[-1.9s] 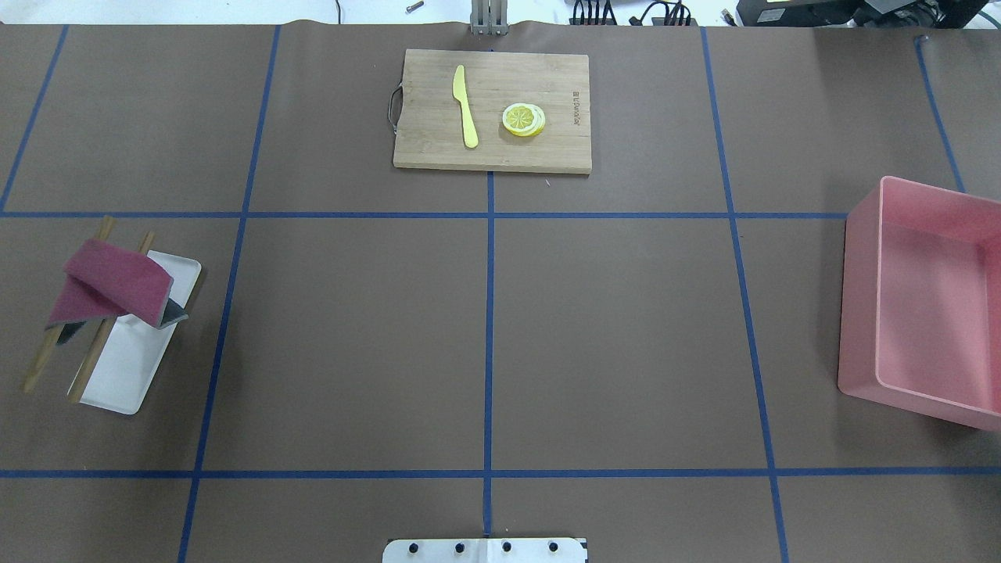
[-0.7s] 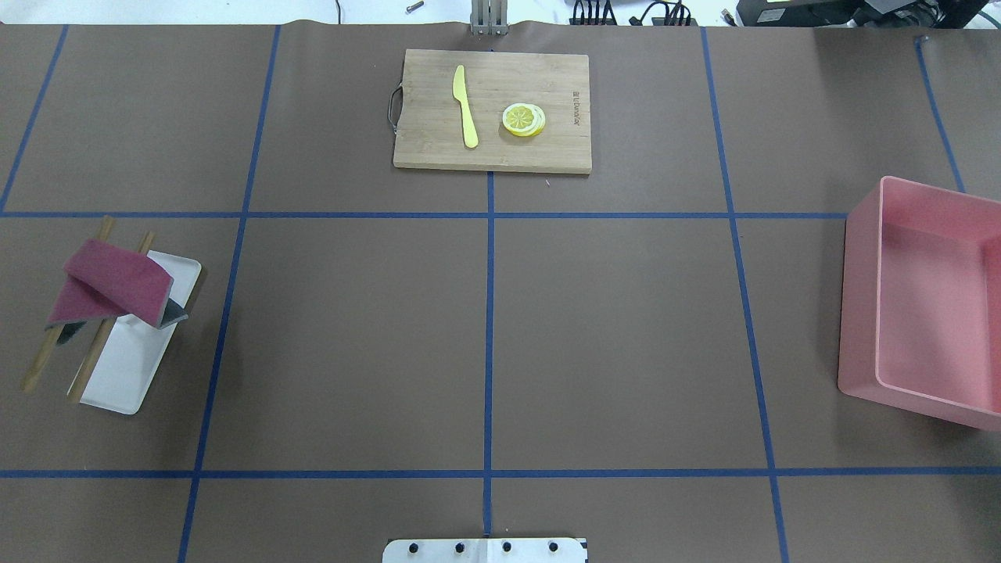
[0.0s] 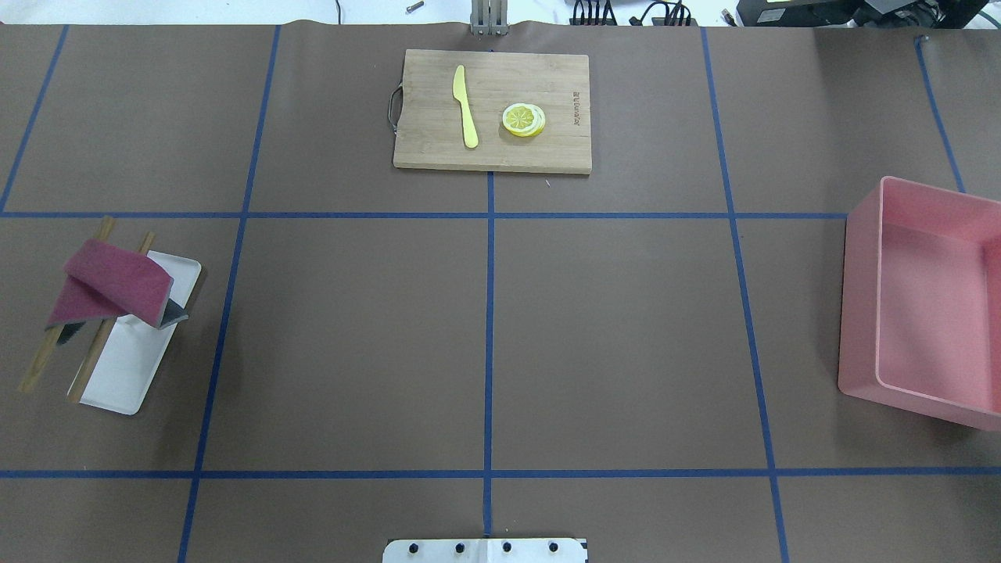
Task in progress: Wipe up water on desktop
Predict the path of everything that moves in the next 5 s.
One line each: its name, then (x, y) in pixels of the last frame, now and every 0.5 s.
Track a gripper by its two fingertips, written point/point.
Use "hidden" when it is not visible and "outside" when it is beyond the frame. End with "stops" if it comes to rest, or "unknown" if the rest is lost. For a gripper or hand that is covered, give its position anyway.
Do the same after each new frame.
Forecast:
pink cloth: (114, 288) (114, 288) (114, 288) (115, 287) (120, 260) (185, 202) (298, 178) (395, 201) (430, 226) (433, 246) (498, 237)
robot's left gripper: outside outside/(35, 243) (58, 261)/(89, 269) (80, 267)/(88, 269) (81, 255)/(85, 255) (151, 177)/(155, 175) (267, 153)/(270, 150) (371, 169)/(374, 165) (414, 208)/(417, 204) (410, 224)/(416, 217) (293, 208)/(335, 175)
robot's right gripper: outside outside outside outside (992, 235)/outside (813, 199)/(878, 189) (569, 243)/(634, 214) (470, 273)/(534, 236) (463, 267)/(513, 235) (488, 241)/(493, 238) (533, 205)/(535, 204)

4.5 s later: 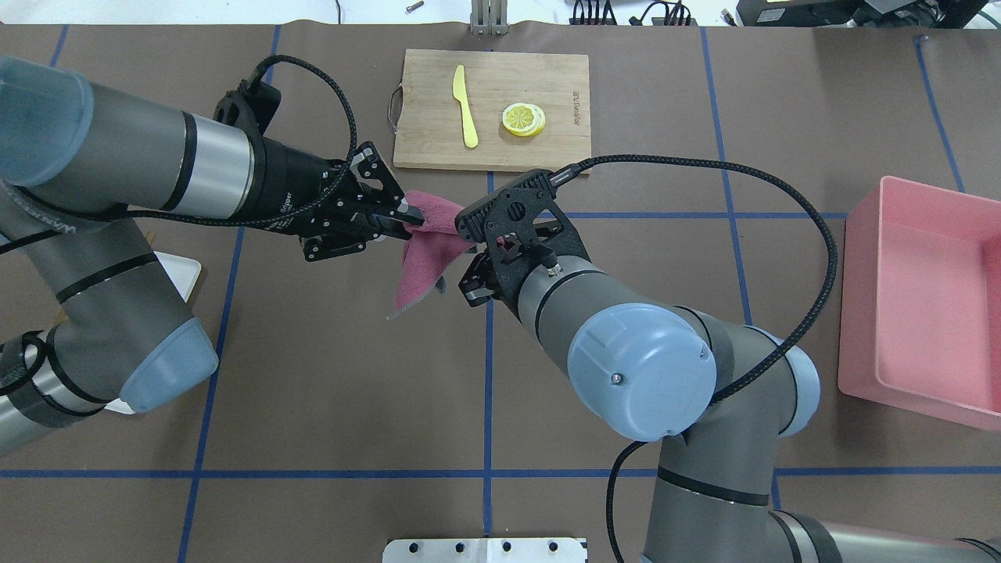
pink cloth: (433, 247) (500, 236) (567, 226) (726, 251) (694, 277) (622, 294) (525, 307) (604, 341) (709, 363) (637, 352) (479, 316)
robot's left gripper: (409, 224)/(415, 216) (286, 206)/(329, 172) (74, 163)/(136, 161) outside outside outside outside outside outside outside outside
robot's right gripper: (490, 240)/(493, 237) (535, 203)/(537, 202) (658, 187)/(660, 186) (781, 225)/(783, 224) (733, 257)/(735, 257) (528, 282)/(530, 282) (474, 296)/(476, 297) (681, 363)/(683, 363) (792, 373)/(794, 372) (578, 346)/(580, 347) (500, 315)/(502, 316)

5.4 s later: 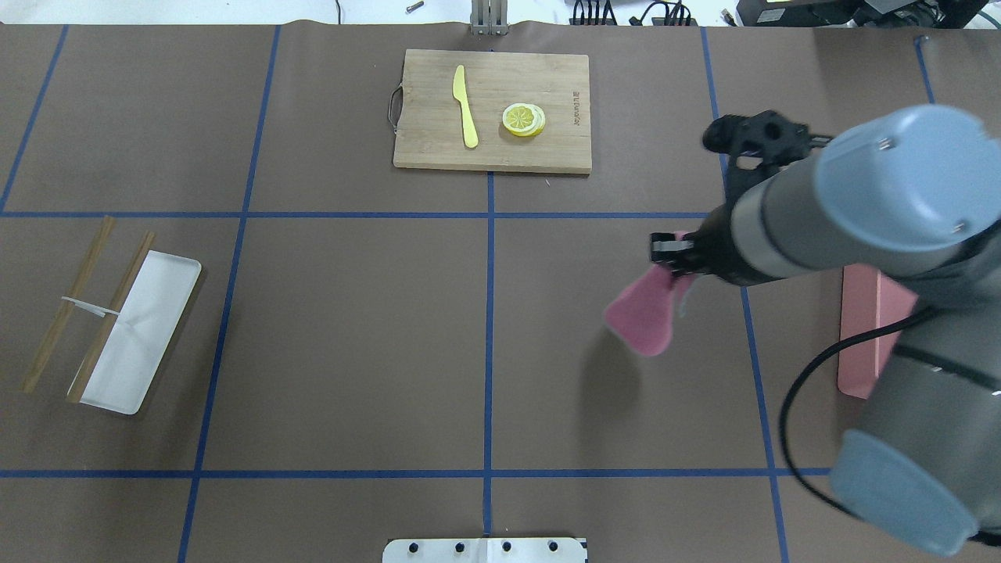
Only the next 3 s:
pink cloth: (649, 303) (858, 308) (953, 332) (951, 358) stops
robot's right gripper: (671, 269)/(673, 269) (975, 262)/(977, 261) outside outside outside outside outside

